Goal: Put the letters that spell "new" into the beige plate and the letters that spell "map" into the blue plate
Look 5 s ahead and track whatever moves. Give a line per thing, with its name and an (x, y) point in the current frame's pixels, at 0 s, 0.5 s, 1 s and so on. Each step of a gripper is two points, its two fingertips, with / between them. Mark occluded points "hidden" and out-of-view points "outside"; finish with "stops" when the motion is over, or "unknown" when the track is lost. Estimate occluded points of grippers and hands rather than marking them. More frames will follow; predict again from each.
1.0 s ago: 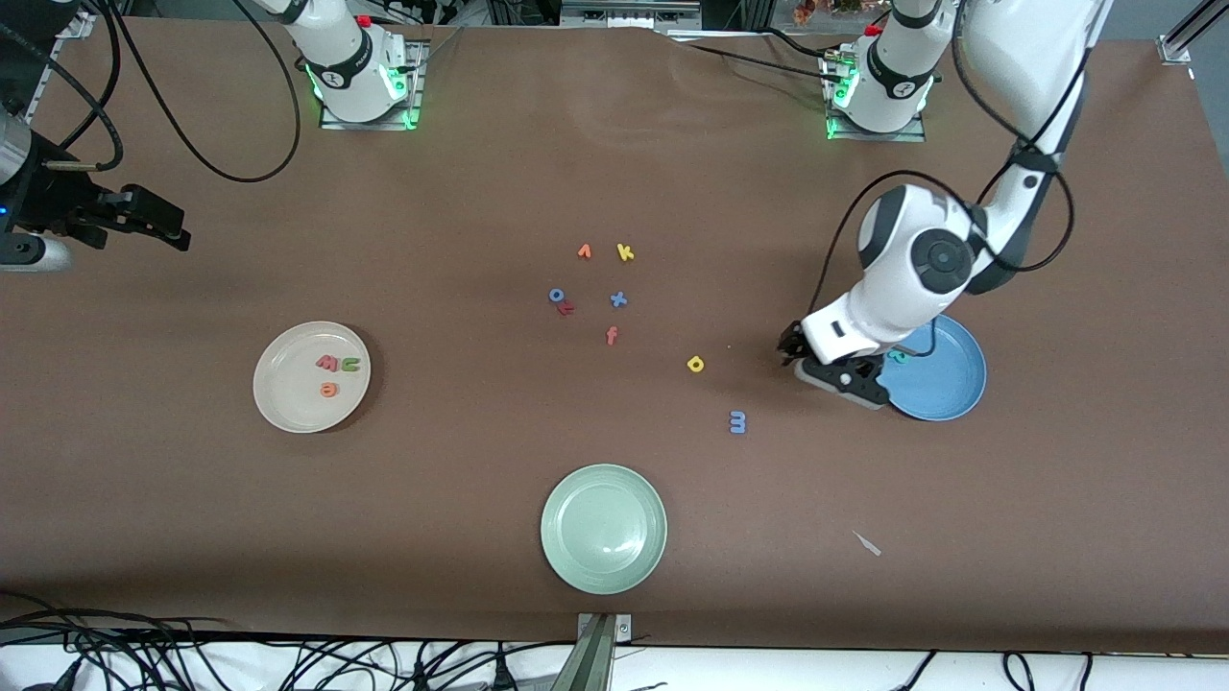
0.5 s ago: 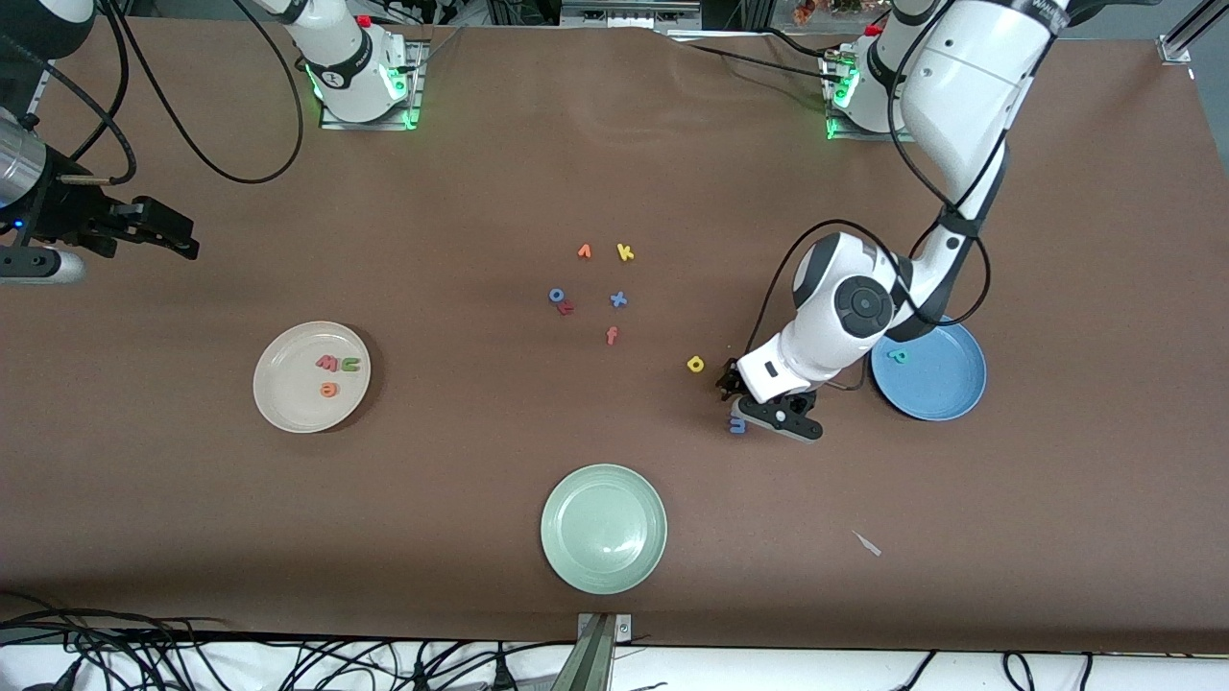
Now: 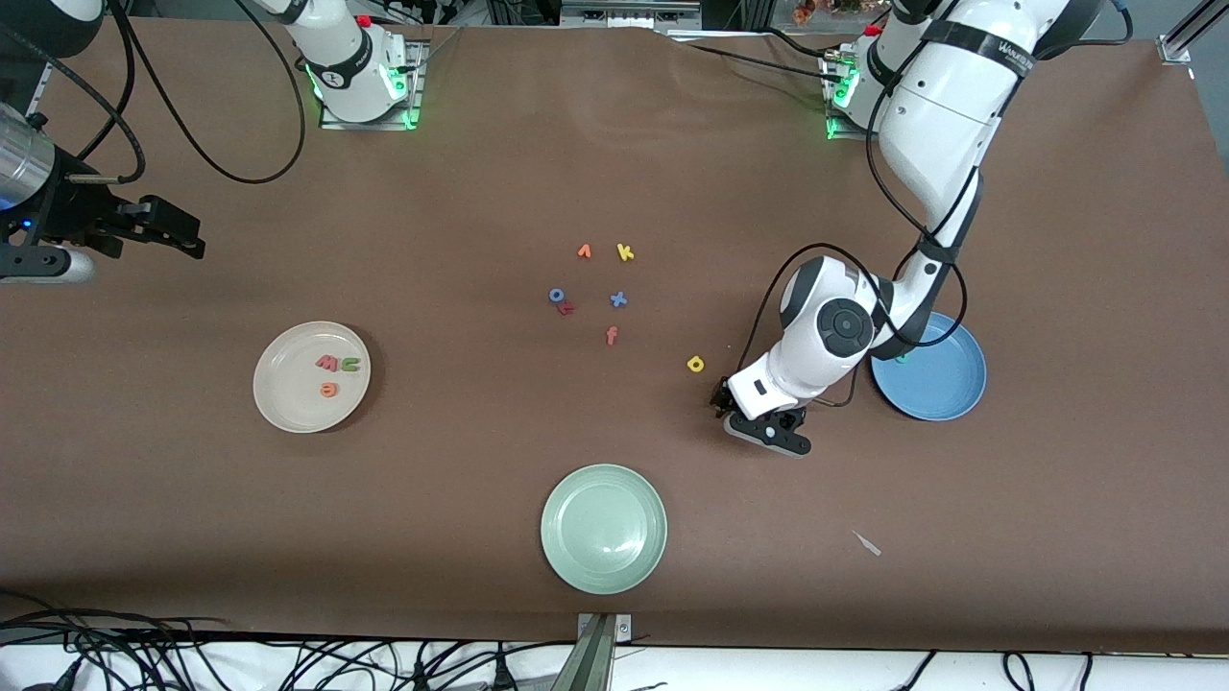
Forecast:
robot's left gripper: (722, 404)/(761, 418) (725, 407)/(750, 418) (753, 422)/(767, 427) (903, 375)/(918, 380) (919, 333)/(950, 345) (804, 342)/(845, 358) (688, 354)/(726, 368) (684, 361)/(721, 374) (680, 357)/(717, 371) (681, 351)/(717, 364) (690, 354)/(707, 361)

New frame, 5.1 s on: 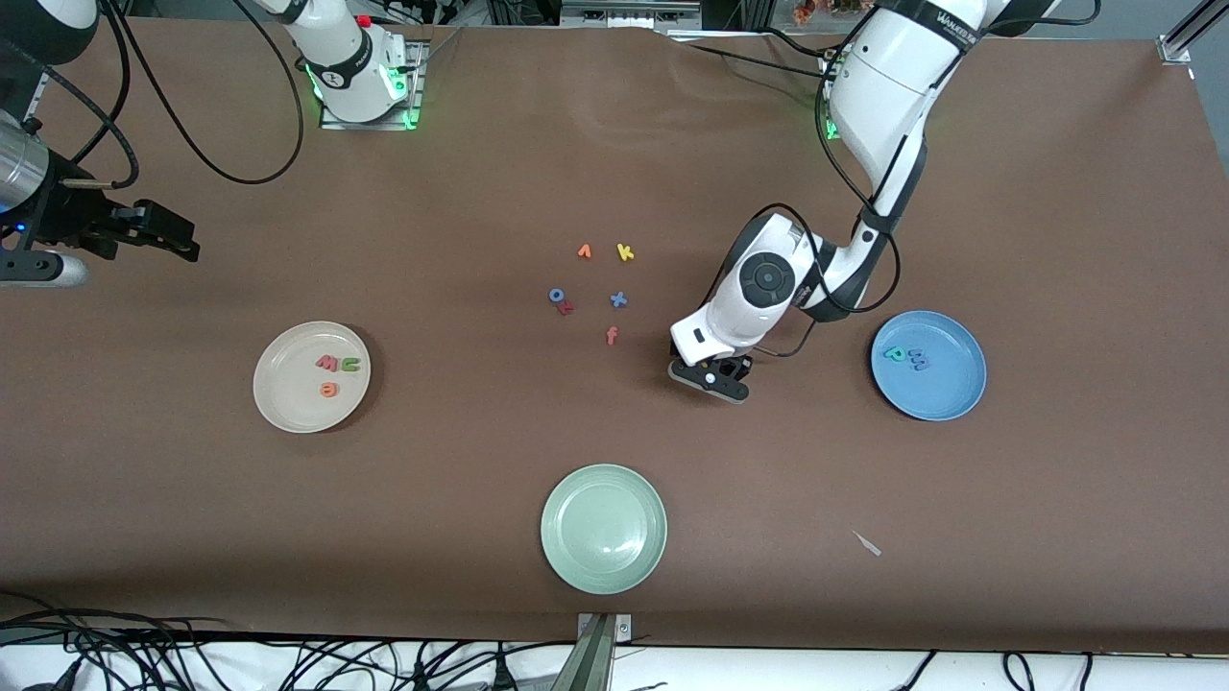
robot's left gripper: (693, 356)/(710, 363) (798, 373)/(815, 378) (898, 355)/(916, 361) (912, 351)/(943, 360) (922, 346)/(976, 361) (982, 294)/(1051, 310) (1027, 201)/(1108, 211) (1026, 192)/(1105, 189) (1016, 212)/(1092, 209) (1035, 217)/(1111, 212) (1036, 235)/(1113, 230)

